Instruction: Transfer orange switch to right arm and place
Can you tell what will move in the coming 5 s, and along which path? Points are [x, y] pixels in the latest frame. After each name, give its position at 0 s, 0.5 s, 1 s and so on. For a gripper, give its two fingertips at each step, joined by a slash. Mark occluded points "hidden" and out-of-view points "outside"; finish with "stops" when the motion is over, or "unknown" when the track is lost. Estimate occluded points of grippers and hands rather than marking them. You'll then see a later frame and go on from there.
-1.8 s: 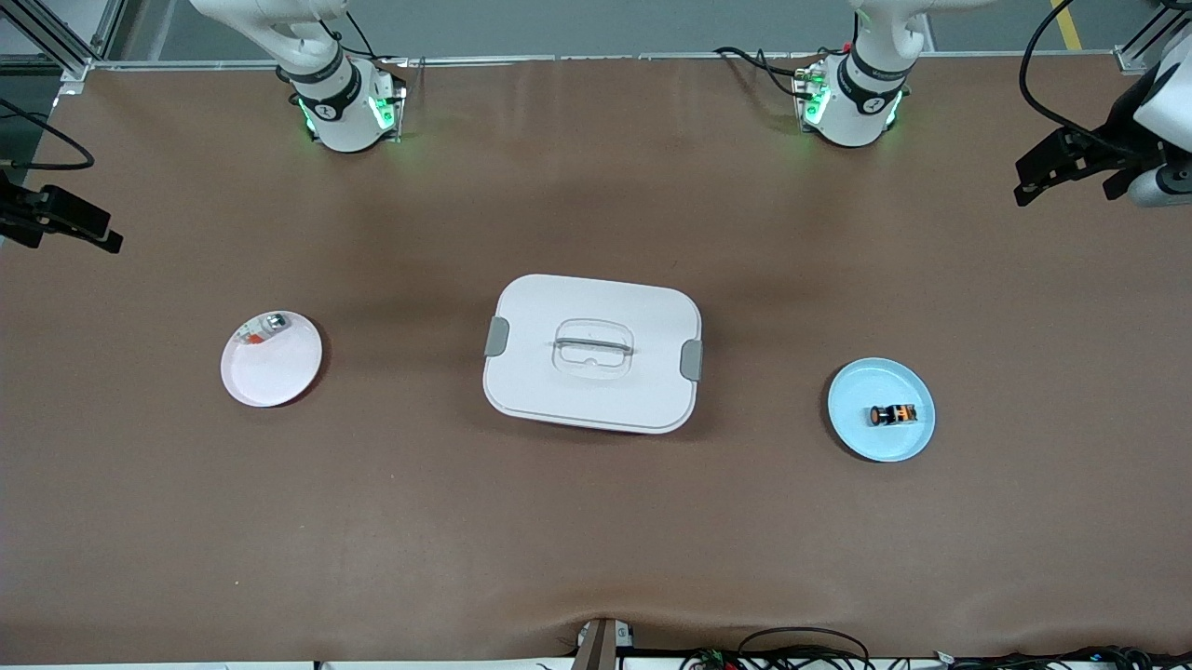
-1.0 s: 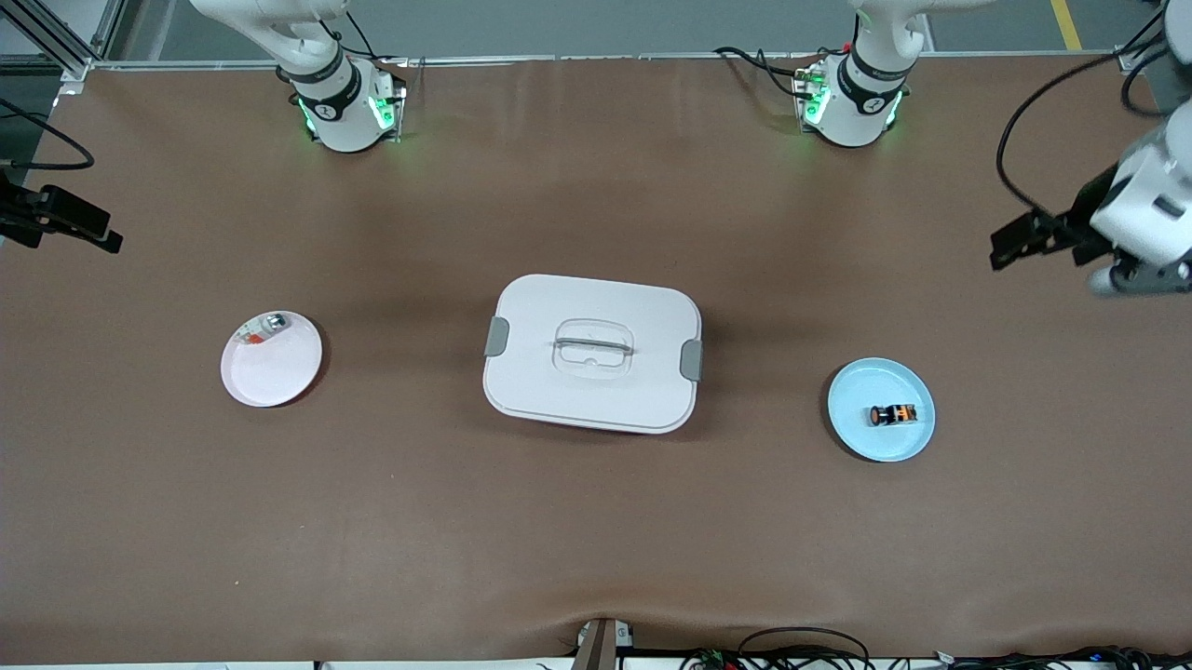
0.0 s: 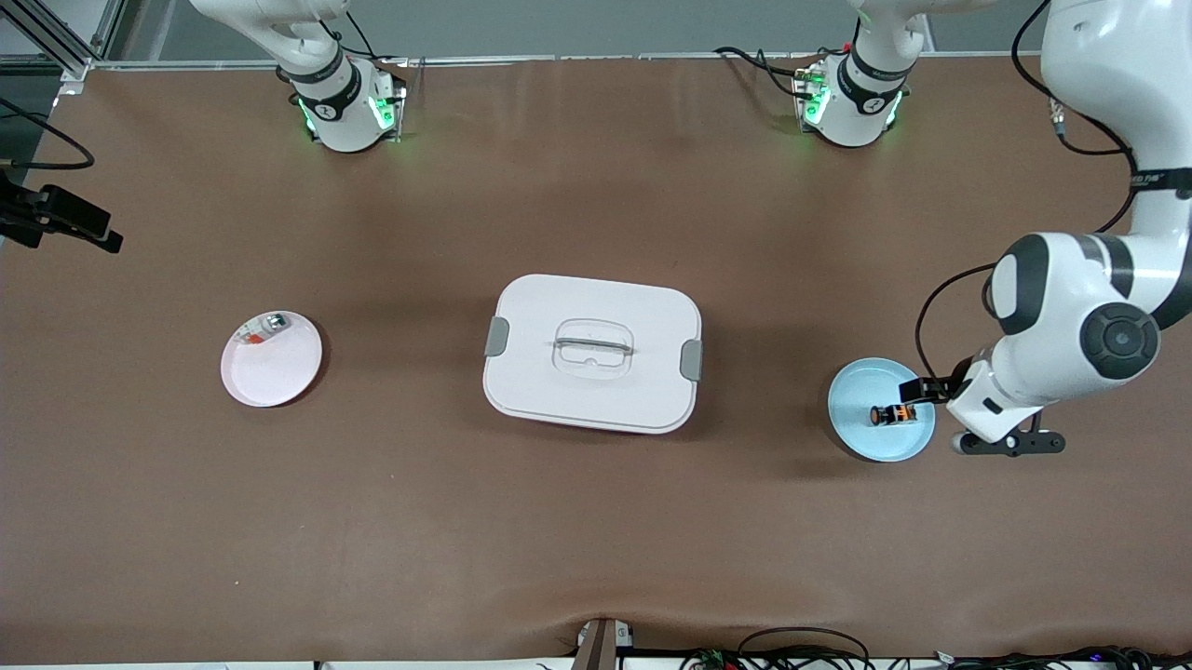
orange and black switch: [894, 413] [894, 413] [894, 413] [893, 413] [892, 413] [892, 413] [874, 399] [828, 375] [753, 341] [680, 295] [622, 254]
robot's left gripper: [909, 399]/[967, 397] [892, 416]/[944, 414] [884, 420]/[934, 417] [876, 418]/[925, 416] [871, 417]/[917, 415] [872, 420]/[909, 418] [875, 408]/[914, 406] [820, 382]/[859, 372] [736, 352]/[771, 333] [655, 308]/[686, 281] [596, 270]/[627, 240]
robot's right gripper: [42, 241]/[117, 245] [42, 241]/[117, 245] [43, 241]/[117, 245] [43, 241]/[118, 245] [43, 241]/[118, 245] [43, 241]/[118, 245] [42, 241]/[117, 245] [47, 241]/[122, 245] [141, 225]/[217, 221] [312, 163]/[387, 165] [411, 165]/[475, 162]

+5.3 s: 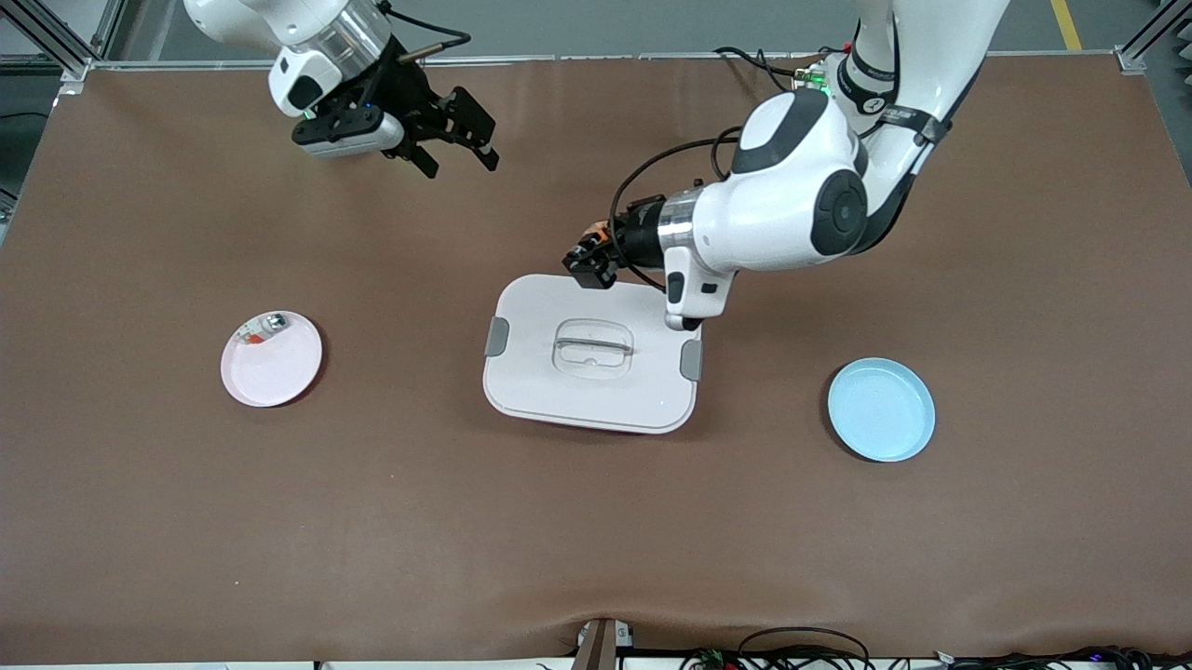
orange and black switch: [594, 238] [570, 233] [561, 234] [561, 234] [560, 235] [559, 237] [558, 239] [553, 244] [538, 227] [485, 193] [389, 188]
robot's left gripper: [567, 263]/[596, 230] [544, 259]/[571, 224] [536, 257]/[563, 223] [536, 257]/[563, 223] [536, 258]/[563, 223] [536, 259]/[563, 224] [536, 259]/[563, 224] [534, 267]/[570, 221] [592, 319]/[624, 270] [712, 389]/[747, 344] [820, 406]/[872, 374]
robot's right gripper: [440, 173]/[496, 166] [495, 174]/[540, 171] [514, 201]/[554, 206] [526, 217]/[567, 224] [537, 232]/[578, 241] [543, 237]/[579, 245] [556, 243]/[577, 247] [557, 243]/[577, 247] [550, 219]/[572, 224] [494, 174]/[521, 174] [374, 181]/[404, 170]

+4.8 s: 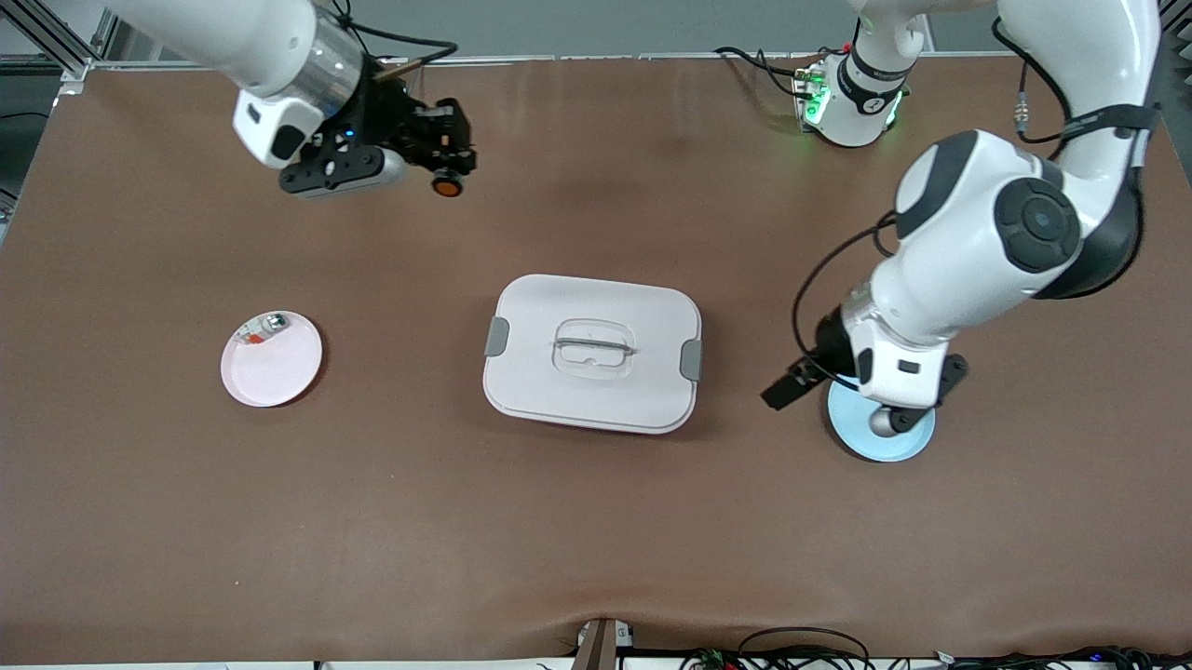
orange and black switch: [447, 179] [335, 201] [256, 236] [219, 290] [231, 313] [239, 330] [253, 347] [266, 357] [271, 359] stops
robot's left gripper: [769, 398]/[814, 361] [841, 406]/[902, 381] [941, 384]/[1016, 370] [989, 345]/[1074, 335] [1033, 277]/[1121, 276] [1014, 242]/[1099, 242] [1003, 223]/[1086, 225] [1000, 219]/[1082, 221] [1004, 218]/[1085, 218] stops
robot's right gripper: [442, 167]/[471, 161] [313, 198]/[342, 180] [221, 236]/[245, 211] [200, 305]/[216, 279] [220, 325]/[234, 302] [227, 341]/[238, 319] [244, 363]/[253, 342] [256, 368]/[264, 348] [263, 370]/[271, 350] stops

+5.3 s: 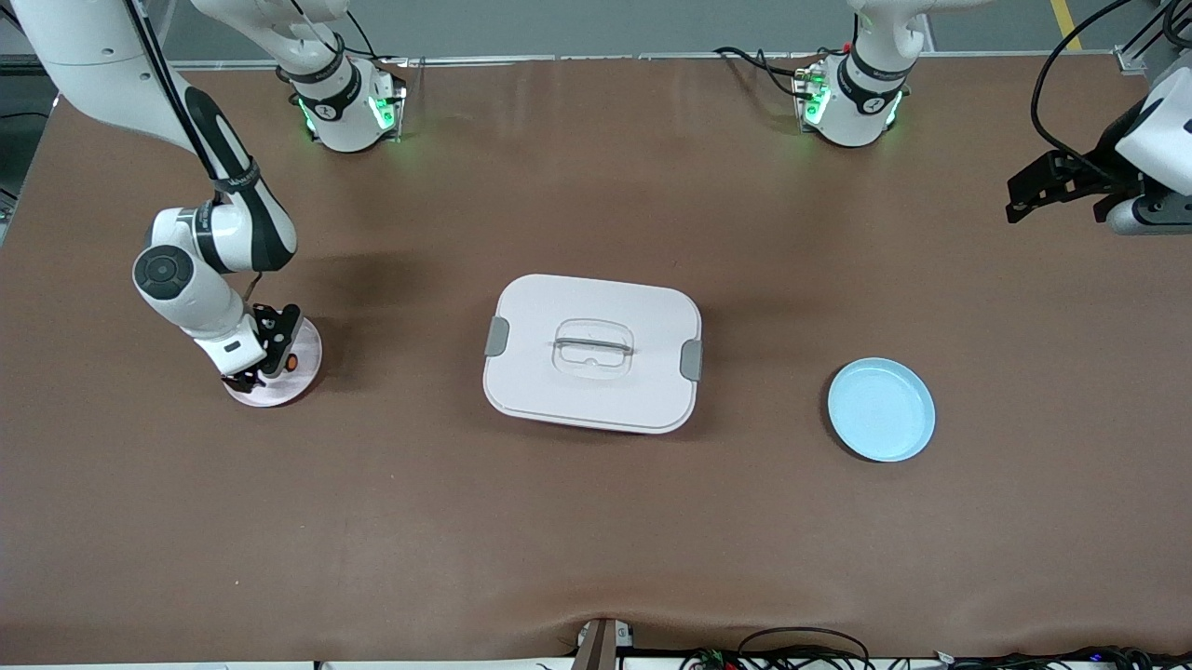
robot's left gripper: [1012, 217]/[1092, 216] [1021, 228]/[1102, 226] [1025, 239]/[1105, 237] stops
robot's right gripper: [257, 383]/[275, 342] [226, 370]/[255, 328] [210, 363]/[256, 332] [204, 357]/[258, 339] [196, 356]/[252, 351] [175, 367]/[233, 365] [119, 332]/[186, 328] [65, 252]/[141, 246] [66, 202]/[141, 200] [42, 212]/[121, 210] [35, 224]/[114, 222]

